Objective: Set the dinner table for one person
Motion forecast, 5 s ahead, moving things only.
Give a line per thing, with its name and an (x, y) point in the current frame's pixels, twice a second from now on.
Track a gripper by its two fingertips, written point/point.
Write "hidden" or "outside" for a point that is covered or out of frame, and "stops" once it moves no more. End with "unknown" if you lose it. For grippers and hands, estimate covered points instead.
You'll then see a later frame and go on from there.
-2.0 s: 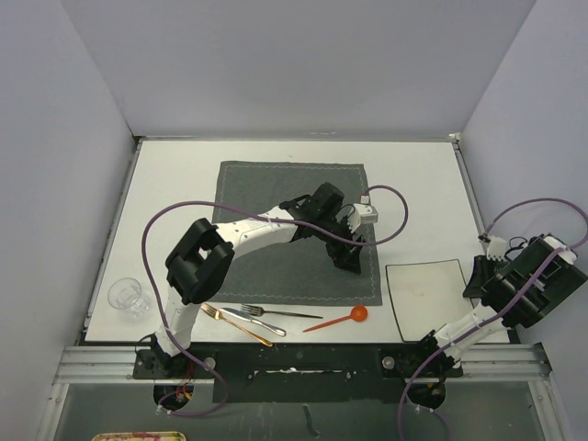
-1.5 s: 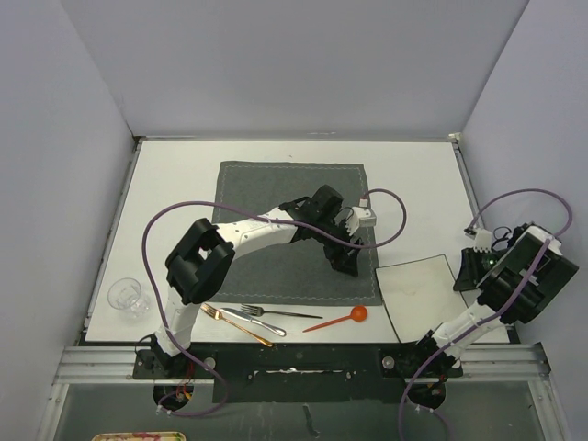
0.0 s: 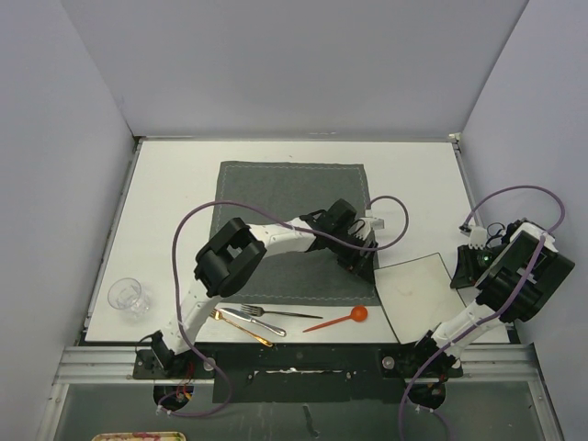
robot's left gripper: (365, 278)/(375, 284) (369, 277)/(380, 283) (371, 278)/(381, 284) (373, 282)/(380, 286) (375, 282)/(381, 285) (376, 284)/(378, 285) (375, 284)/(377, 285) (374, 284)/(377, 285) (373, 283)/(375, 284) (375, 277)/(377, 279) (373, 276)/(375, 278)
robot's right gripper: (451, 286)/(455, 286) (450, 286)/(453, 286) (449, 285)/(452, 286) (448, 285)/(451, 285) (448, 285)/(450, 285) (446, 284)/(449, 285) (445, 284)/(448, 284) (445, 284)/(447, 284) (444, 282)/(446, 282) (444, 279)/(446, 279) (444, 277)/(446, 277)

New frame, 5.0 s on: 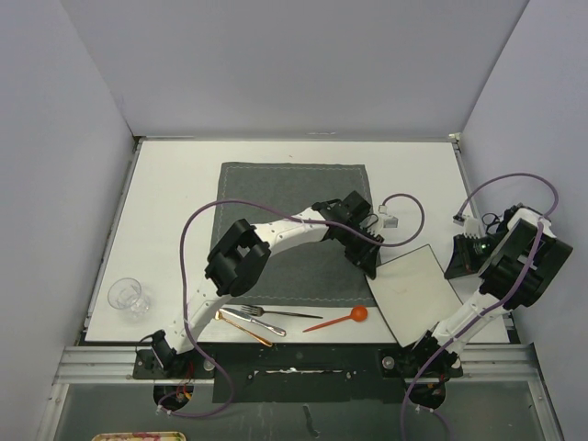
white square plate: (415, 295) (411, 292) (406, 290) (404, 289) (403, 289) (402, 289) (401, 289) (401, 289) (401, 288) (399, 287) (396, 287)
robot's left gripper: (373, 275)/(375, 277) (370, 267)/(372, 269) (366, 266)/(368, 267) (364, 266)/(366, 267) (362, 265)/(364, 266) (361, 264)/(363, 265) stops
robot's right gripper: (445, 276)/(446, 276) (440, 272)/(442, 272) (433, 271)/(435, 271) (432, 272)/(436, 271) (438, 266)/(441, 266) (437, 264)/(442, 264) (437, 271)/(441, 271) (435, 276)/(439, 277) (429, 276)/(433, 276) (423, 277)/(427, 277) (419, 277)/(421, 277)

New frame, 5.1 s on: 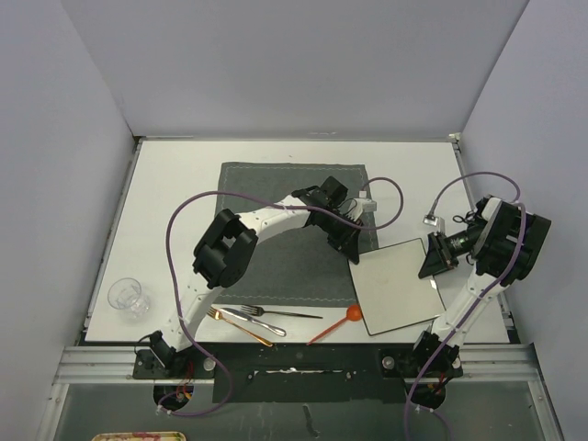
white square plate: (396, 287) (396, 283) (396, 279) (393, 274) (390, 271) (385, 266) (379, 259) (374, 255) (368, 254) (363, 247) (359, 241)
orange spoon: (338, 323) (344, 329) (347, 333) (347, 333) (347, 333) (347, 333) (347, 333) (344, 334) stops
robot's left gripper: (358, 261)/(360, 262) (358, 260)/(359, 262) (358, 253)/(359, 255) (356, 250)/(357, 251) (353, 250)/(354, 251) (348, 247)/(349, 248) (342, 240)/(343, 241) (340, 235)/(341, 236) (333, 237)/(334, 238) (324, 233)/(325, 235) (323, 226)/(324, 227)
robot's right gripper: (419, 277)/(421, 277) (419, 275)/(420, 275) (418, 267)/(419, 267) (415, 262)/(416, 262) (412, 258)/(413, 259) (406, 254)/(407, 254) (399, 244)/(399, 244) (394, 240)/(394, 240) (387, 239)/(387, 239) (380, 228)/(382, 228) (380, 224)/(381, 223)

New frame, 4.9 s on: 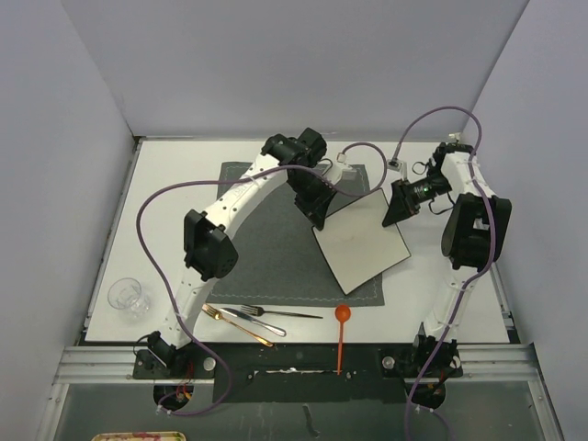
white square plate: (361, 242) (347, 239) (334, 235) (320, 233) (310, 232) (301, 230) (296, 228) (295, 225) (294, 225) (294, 220) (294, 219)
robot's left gripper: (323, 228)/(324, 229) (311, 217)/(313, 218) (295, 213)/(296, 214) (285, 209)/(287, 210) (275, 203)/(276, 204) (271, 195)/(272, 196) (271, 196)/(272, 197) (270, 188)/(271, 189) stops
robot's right gripper: (381, 224)/(382, 224) (372, 218)/(373, 217) (354, 221)/(355, 220) (344, 226)/(344, 225) (333, 226)/(334, 226) (326, 231)/(326, 230) (324, 232)/(324, 232) (322, 227)/(323, 227) (320, 226)/(321, 226) (322, 221)/(322, 220) (321, 219)/(322, 219)

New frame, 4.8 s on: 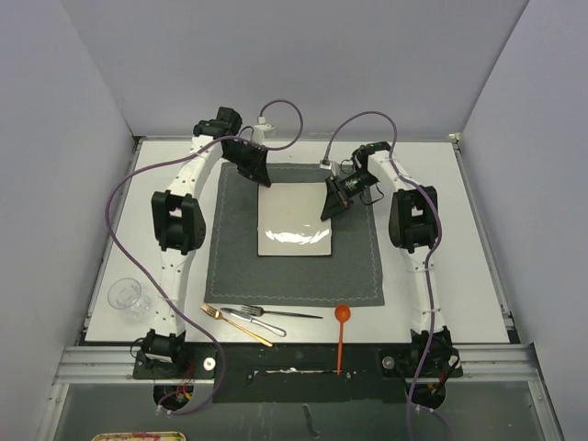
robot's left gripper: (269, 183)/(270, 184) (268, 186)/(269, 187) (269, 187)/(270, 188) (269, 190)/(271, 191) (270, 192)/(271, 192) (270, 192)/(271, 193) (270, 192)/(272, 193) (265, 189)/(271, 194) (262, 188)/(270, 195) (252, 192)/(261, 197) (255, 218)/(262, 219)

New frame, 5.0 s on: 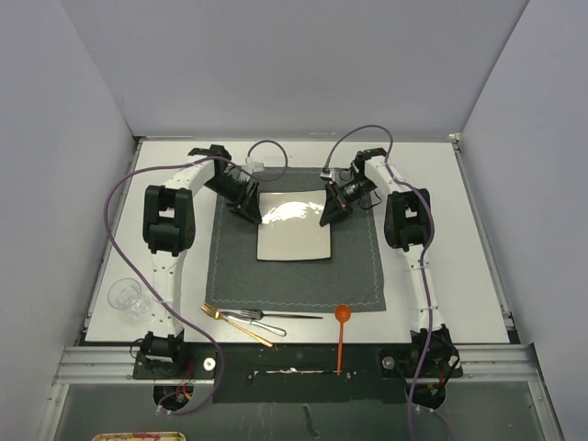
robot's left gripper: (255, 220)/(262, 221) (258, 218)/(264, 218) (262, 218)/(265, 218) (263, 218)/(265, 218) (264, 217)/(267, 217) (266, 216)/(267, 216) (266, 215)/(267, 215) (265, 208)/(266, 208) (268, 213)/(269, 213) (267, 221)/(267, 222) (266, 222)/(267, 222)

